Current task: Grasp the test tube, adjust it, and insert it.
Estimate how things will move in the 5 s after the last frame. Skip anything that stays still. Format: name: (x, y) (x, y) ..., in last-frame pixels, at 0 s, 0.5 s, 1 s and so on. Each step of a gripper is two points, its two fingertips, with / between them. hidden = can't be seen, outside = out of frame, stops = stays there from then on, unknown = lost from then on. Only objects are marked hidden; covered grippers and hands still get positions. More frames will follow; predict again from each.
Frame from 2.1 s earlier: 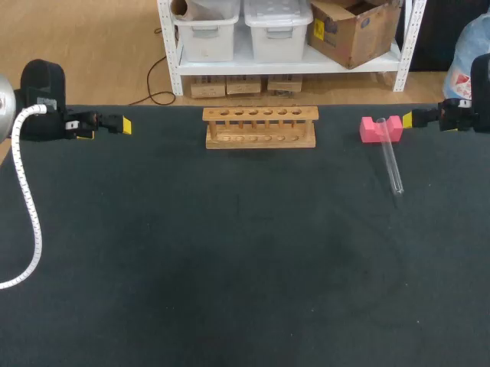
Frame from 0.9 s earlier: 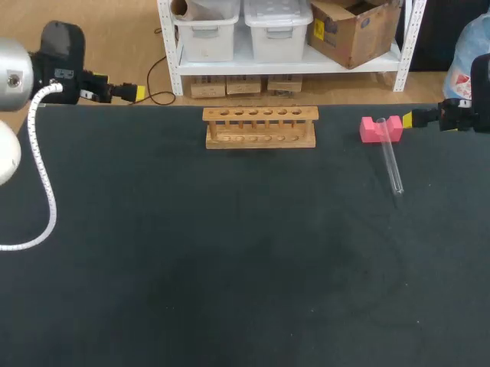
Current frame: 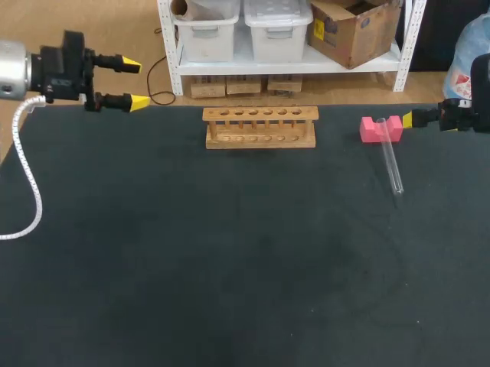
robot's left gripper: (139, 69)/(147, 99) (155, 71)/(158, 99) (156, 77)/(162, 101) stops
robot's right gripper: (406, 123)/(441, 126) (406, 123)/(441, 126) (406, 123)/(441, 126) (399, 119)/(435, 116) (387, 121)/(426, 115) (377, 128)/(420, 124) (372, 140)/(416, 137) (366, 146)/(409, 145) (364, 148)/(406, 149) (364, 152)/(406, 151) (365, 154)/(406, 151)

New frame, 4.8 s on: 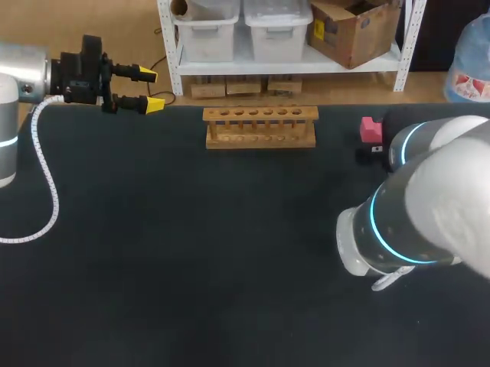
clear glass test tube: hidden (390, 157) (389, 156) (388, 155) (387, 154) (389, 156) (390, 156) (391, 148) (385, 133) (367, 127) (331, 133)
robot's right gripper: (363, 155)/(405, 153) (364, 155)/(404, 151) (373, 156)/(397, 154) (376, 157)/(394, 155) (383, 157)/(392, 156) (384, 158)/(393, 157) (386, 157)/(394, 157) (389, 148)/(398, 149) (389, 136)/(399, 137) (366, 127)/(377, 127) (331, 134)/(342, 133)

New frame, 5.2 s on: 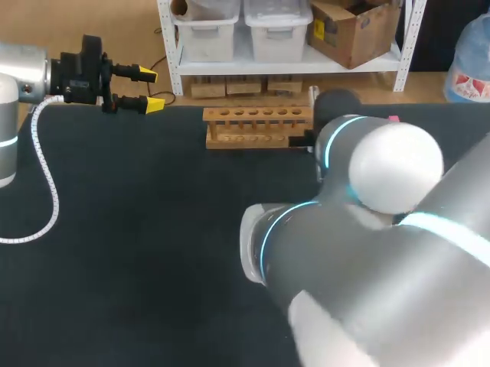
clear glass test tube: (317, 135) (302, 135) (295, 133) (289, 131) (286, 128) (286, 127) (285, 130) (285, 135) (287, 130) (289, 125) (289, 123)
robot's right gripper: (316, 135)/(326, 135) (298, 135)/(308, 135) (294, 134)/(304, 134) (286, 136)/(296, 136) (283, 130)/(293, 130) (283, 130)/(293, 130) (282, 135)/(292, 135) (282, 138)/(291, 138) (282, 141)/(291, 140) (286, 130)/(295, 130) (285, 129)/(294, 128)

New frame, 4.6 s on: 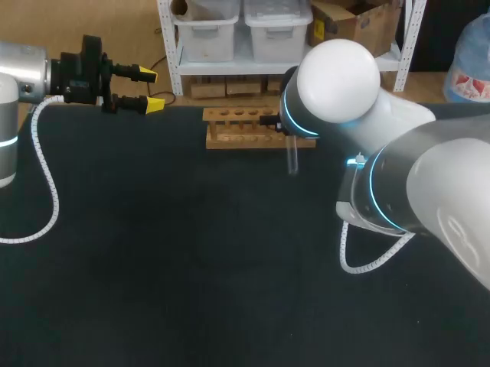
clear glass test tube: (289, 124) (289, 123) (288, 122) (288, 121) (296, 97) (300, 74) (298, 58) (294, 56) (292, 61) (290, 65) (288, 70)
robot's right gripper: (286, 128)/(296, 127) (285, 130)/(295, 129) (286, 131)/(295, 131) (285, 127)/(294, 126) (292, 100)/(302, 100) (294, 74)/(304, 75) (296, 58)/(306, 59) (290, 53)/(301, 54) (285, 54)/(295, 55) (282, 61)/(292, 62) (284, 68)/(294, 68)

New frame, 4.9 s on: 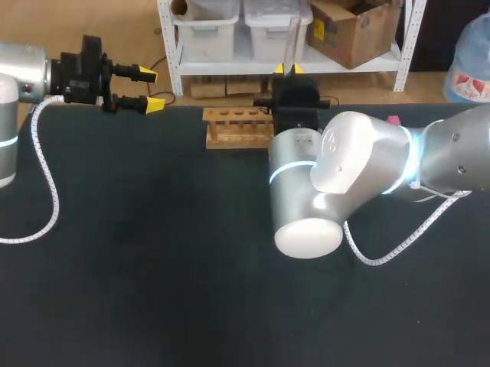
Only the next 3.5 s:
clear glass test tube: (288, 69) (286, 73) (285, 79) (283, 86) (282, 94) (282, 96) stops
robot's right gripper: (283, 66)/(294, 66) (283, 70)/(293, 71) (280, 76)/(290, 76) (278, 84)/(287, 84) (277, 95)/(287, 95) (278, 99)/(287, 99) (277, 100)/(286, 100) (269, 98)/(299, 97)

